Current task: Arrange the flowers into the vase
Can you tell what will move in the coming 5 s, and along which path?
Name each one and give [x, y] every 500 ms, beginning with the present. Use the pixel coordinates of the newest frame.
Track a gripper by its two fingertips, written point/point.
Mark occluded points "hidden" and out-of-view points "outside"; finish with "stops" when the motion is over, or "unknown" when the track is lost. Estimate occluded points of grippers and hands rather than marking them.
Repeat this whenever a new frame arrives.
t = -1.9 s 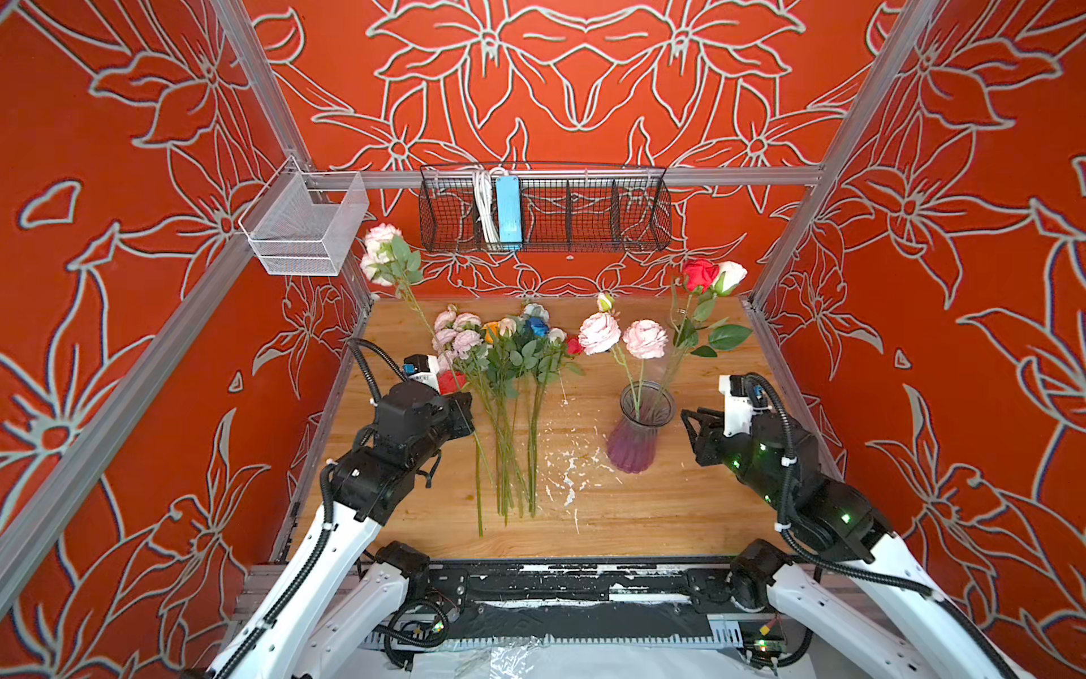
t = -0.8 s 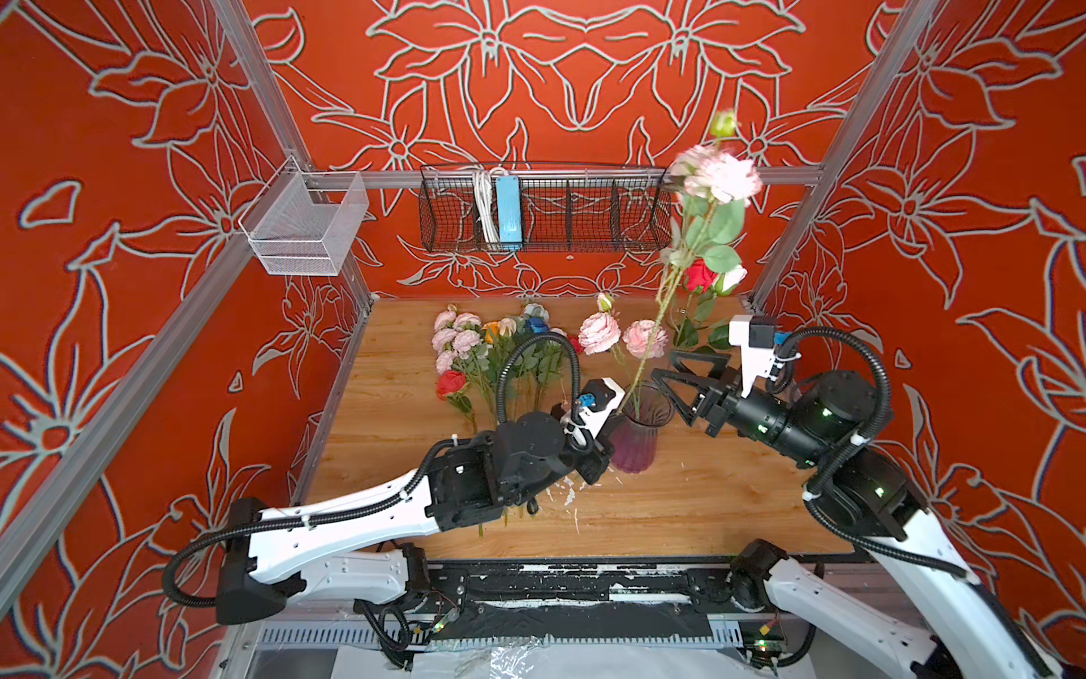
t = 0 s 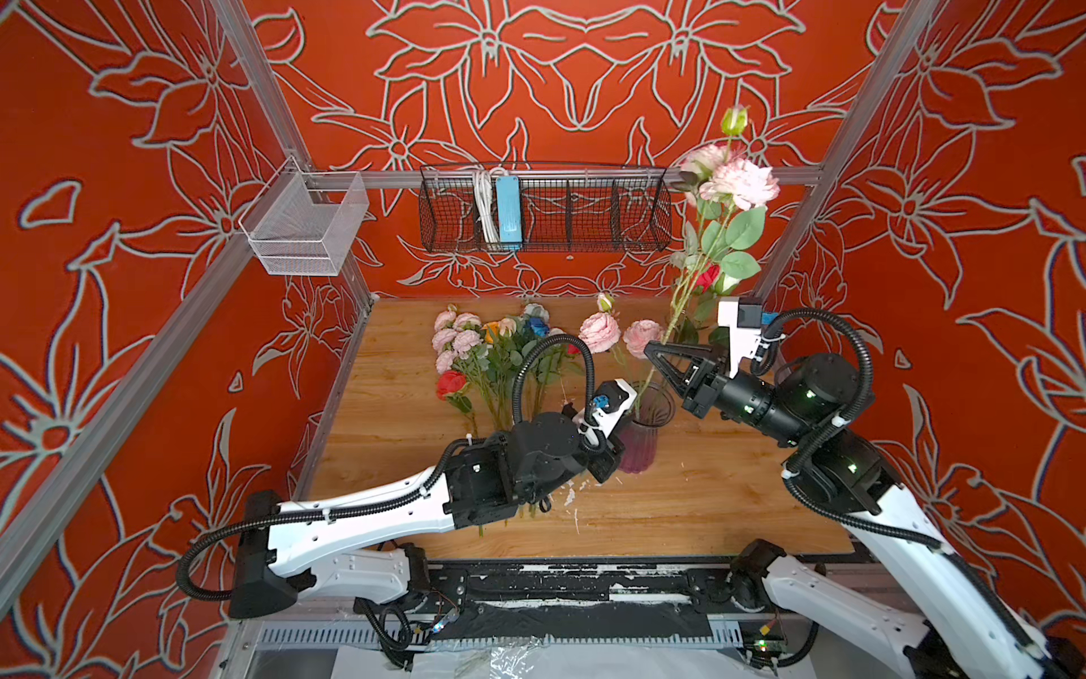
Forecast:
pale pink rose spray with bud: [709, 239] [769, 194] [750, 201] [682, 264] [676, 287] stops
orange-red rose: [465, 428] [465, 428] [465, 428] [465, 428] [465, 428] [465, 428] [465, 428] [465, 428] [465, 428] [483, 387] [500, 347]
robot's left gripper: [630, 412]/[634, 417] [549, 394]/[585, 410] [466, 412]/[501, 413] [461, 421]/[496, 420] [456, 421]/[492, 421] [477, 408]/[517, 409] [481, 399]/[521, 397] [464, 411]/[490, 401] [462, 440]/[481, 431] [477, 421]/[478, 421] [474, 390]/[475, 390]
robot's right gripper: [648, 348]/[649, 347] [682, 318]/[685, 317] [689, 287]/[692, 286] [653, 352]/[655, 351] [655, 370]/[665, 368] [654, 377]/[675, 372] [669, 384]/[692, 377] [689, 414]/[710, 411] stops

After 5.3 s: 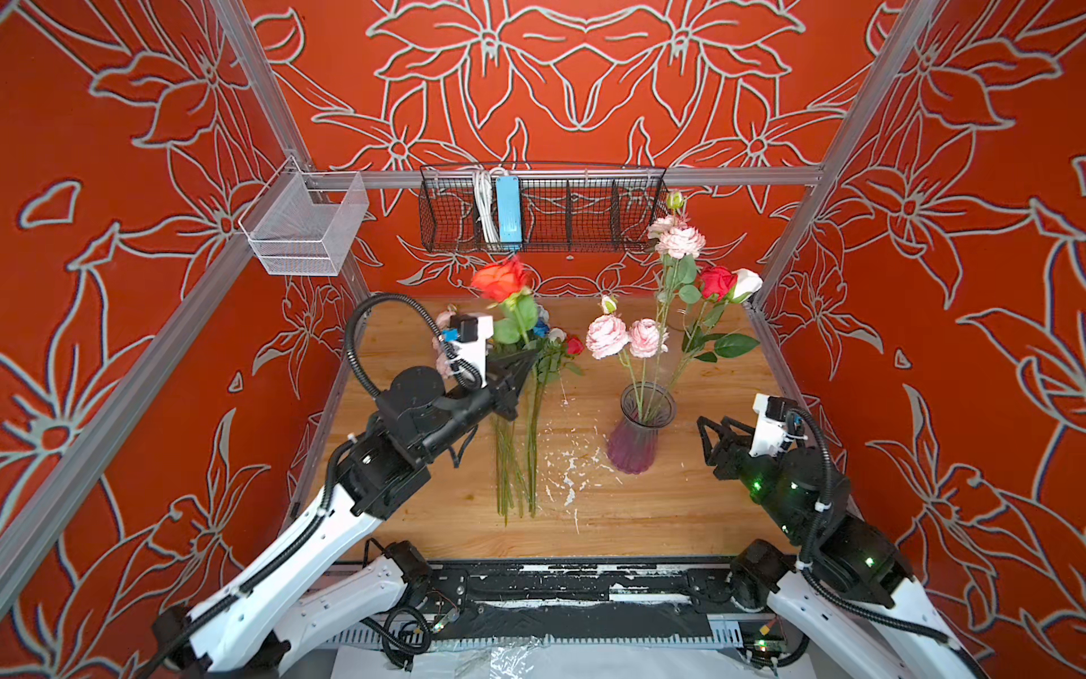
orange-red rose: [511, 323] [647, 268] [683, 300] [674, 343] [668, 369] stops
robot's left gripper: [537, 354]/[538, 355] [679, 290]/[680, 291] [698, 321]/[699, 322] [678, 371]/[680, 373] [652, 374]/[671, 391] [568, 375]/[597, 392] [478, 411]/[508, 407] [491, 424]/[502, 420] [499, 412]/[507, 410] [495, 420]/[501, 419] [499, 418]/[500, 418]
robot's right gripper: [699, 418]/[722, 419] [729, 419]/[753, 426] [731, 420]/[755, 426] [728, 421]/[753, 427] [724, 422]/[749, 428] [724, 421]/[749, 427] [712, 425]/[738, 431] stops

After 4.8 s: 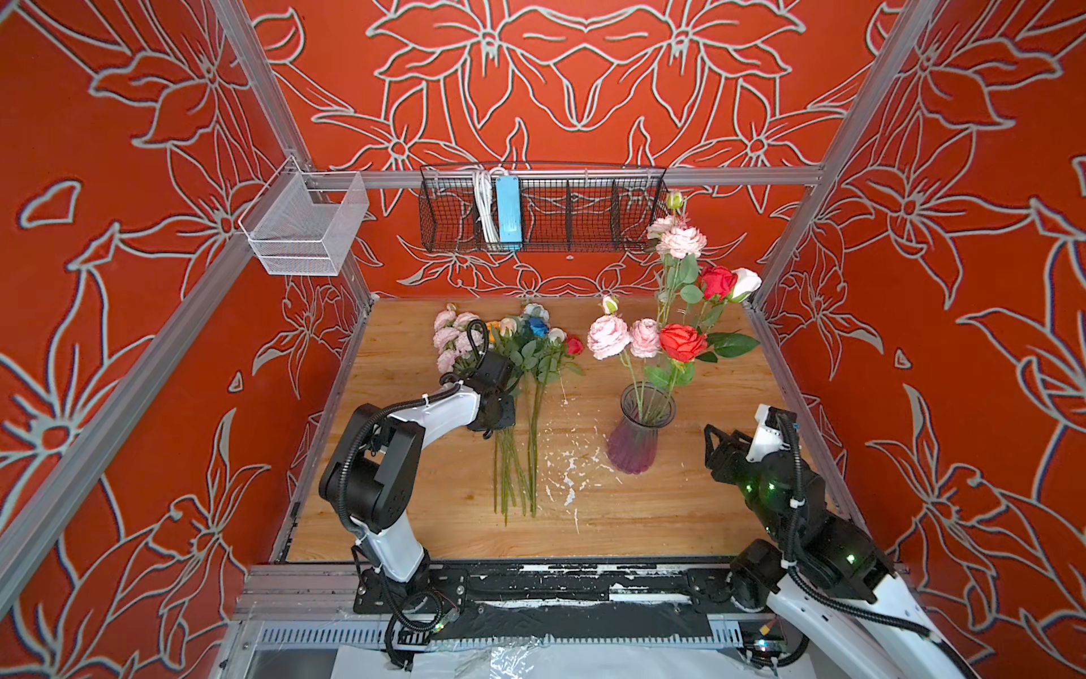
cream rose: [502, 394] [492, 367] [468, 343] [611, 314] [656, 320] [670, 310] [689, 289] [739, 229] [683, 268] [665, 331] [655, 353]
robot's left gripper: [497, 420]/[500, 419] [491, 403]/[492, 403] [488, 407]/[489, 407] [596, 399]/[597, 400] [630, 403]/[631, 404] [633, 402]/[635, 404] [563, 393]/[589, 416] [471, 414]/[498, 423] [479, 414]/[507, 424] [496, 410]/[529, 419] [506, 403]/[540, 408]
robot's right gripper: [707, 427]/[732, 433] [705, 426]/[731, 432] [692, 419]/[718, 418] [647, 402]/[658, 387] [629, 383]/[637, 371] [629, 374]/[629, 373] [646, 352]/[647, 351] [680, 300]/[682, 299] [654, 321]/[656, 320] [648, 359]/[651, 357] [659, 374]/[677, 368]

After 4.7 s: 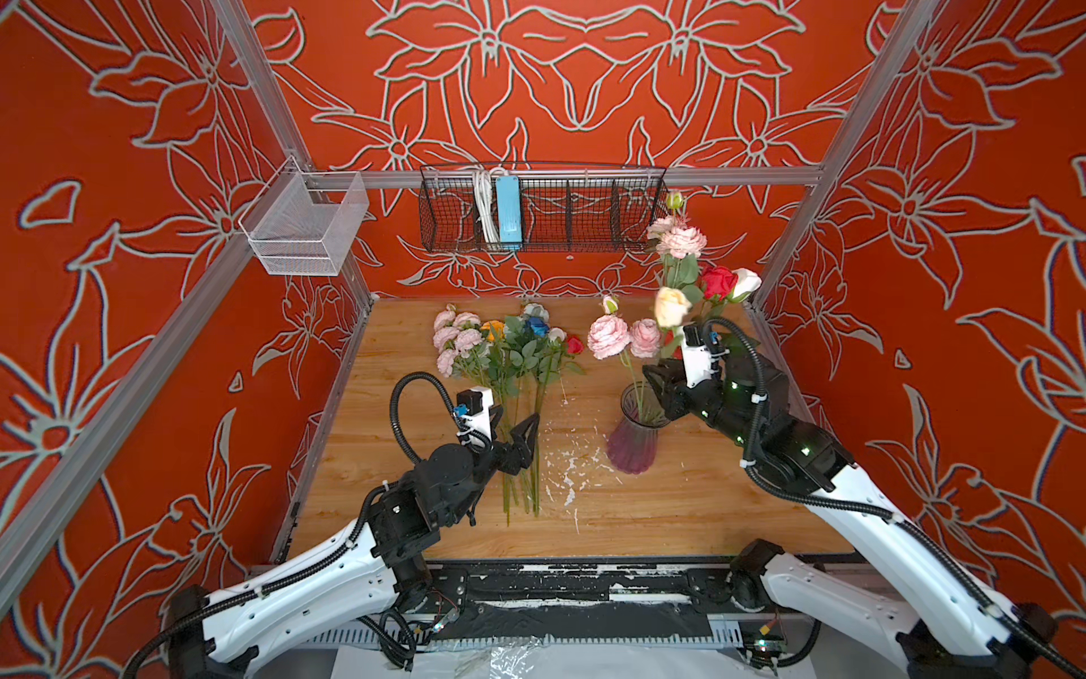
blue rose: [524, 387] [524, 387] [524, 387] [524, 387] [524, 387] [524, 387] [524, 389] [523, 378] [511, 362] [533, 332] [611, 319]
robot's left gripper: [504, 407]/[538, 416] [504, 394]/[538, 397] [498, 403]/[533, 403] [474, 418]/[508, 408] [503, 420]/[522, 416] [523, 403]/[535, 402] [513, 409]/[522, 409] [523, 411]/[525, 411] [511, 408]/[512, 408] [520, 392]/[521, 392] [613, 397]/[613, 398]
robot's right gripper: [644, 368]/[657, 363] [671, 380]/[691, 373] [713, 414]/[737, 414] [700, 441]/[724, 446] [685, 459]/[708, 465] [676, 458]/[692, 462] [678, 458]/[694, 462] [681, 449]/[697, 453] [690, 436]/[706, 439] [680, 432]/[700, 430] [686, 415]/[696, 398]

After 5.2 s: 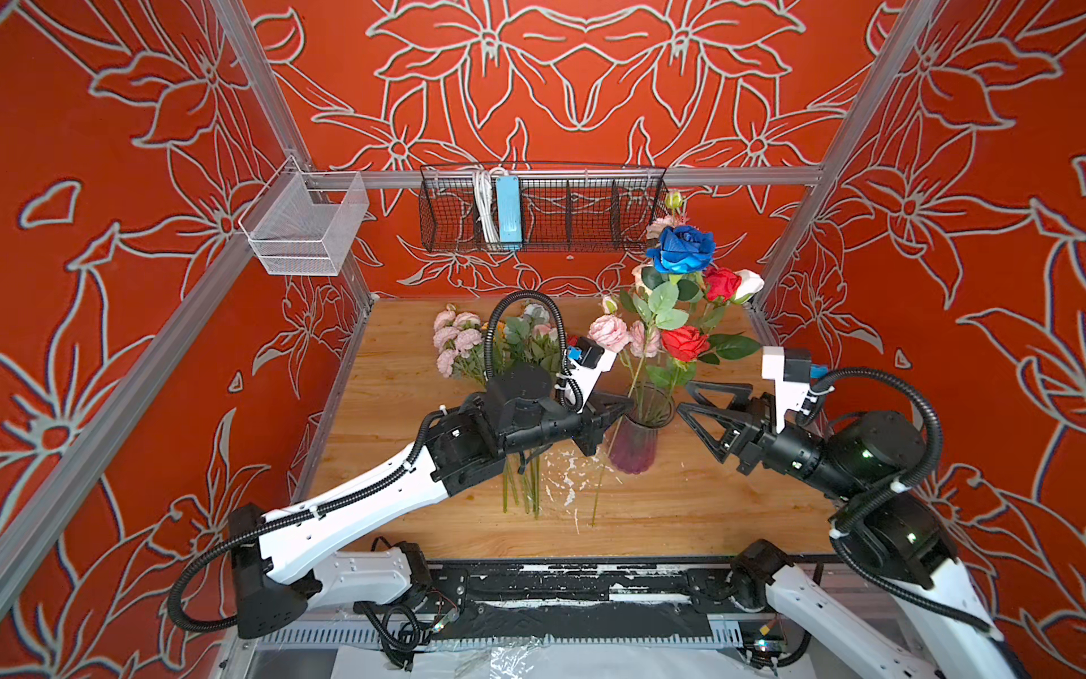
blue rose: [657, 326] [672, 325] [676, 321] [697, 281] [729, 206] [679, 259] [629, 327] stops
robot's left gripper: [633, 404]/[633, 405] [649, 407]/[650, 407] [645, 399]/[655, 410] [561, 393]/[589, 415] [467, 429]/[494, 431] [469, 431]/[498, 432] [484, 422]/[516, 423] [498, 407]/[530, 403] [514, 401]/[538, 396] [516, 412]/[539, 410] [502, 404]/[510, 403]
robot's right gripper: [677, 405]/[684, 385] [652, 376]/[657, 367] [650, 368]/[650, 367] [664, 344]/[665, 344] [696, 257]/[697, 257] [670, 306]/[672, 306] [676, 349]/[700, 339] [713, 391]/[736, 387] [702, 444]/[723, 449] [687, 453]/[709, 459] [679, 452]/[700, 457]

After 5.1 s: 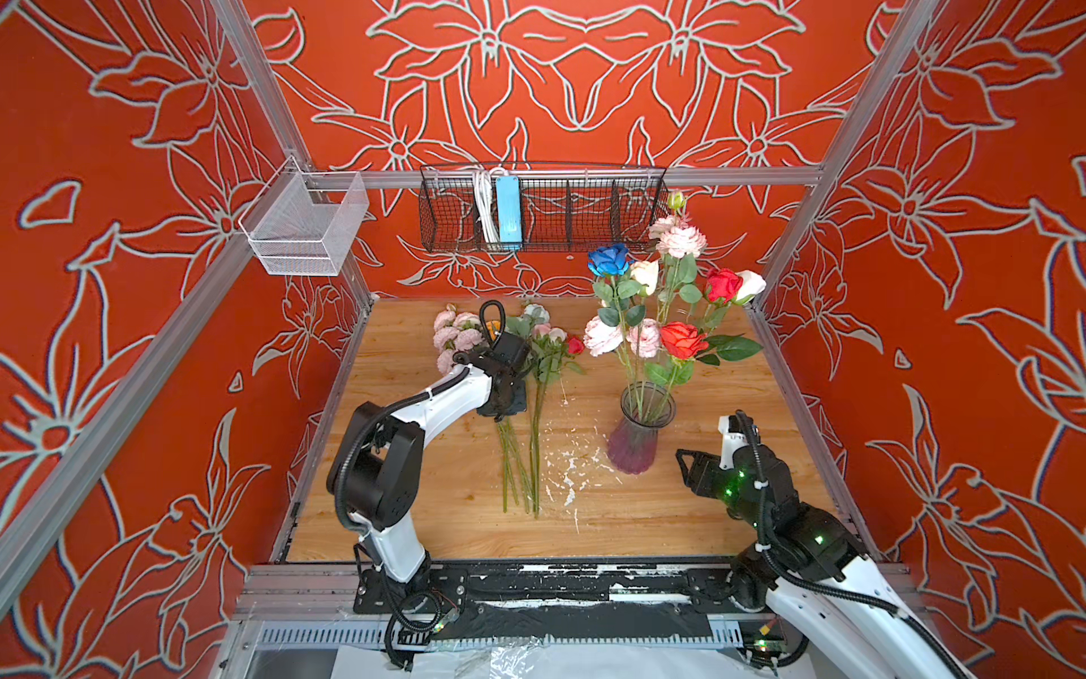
yellow rose: [499, 394] [499, 394] [499, 391] [500, 361] [544, 305] [624, 294] [659, 287] [713, 254] [762, 226] [671, 285] [662, 320]
robot's left gripper: [505, 407]/[510, 406] [503, 423]/[510, 423] [510, 427]/[511, 427] [511, 404]/[512, 404] [537, 408]/[538, 409] [618, 410]/[619, 412] [628, 408]/[629, 410] [612, 391]/[630, 414] [495, 402]/[520, 414] [484, 408]/[511, 416] [494, 407]/[522, 416]
robot's right gripper: [678, 452]/[699, 457] [679, 453]/[700, 457] [678, 452]/[698, 456] [679, 442]/[699, 445] [656, 425]/[669, 416] [638, 380]/[643, 363] [621, 369]/[623, 365] [634, 359]/[635, 358] [688, 311]/[690, 310] [644, 353]/[652, 350] [663, 371]/[682, 363]

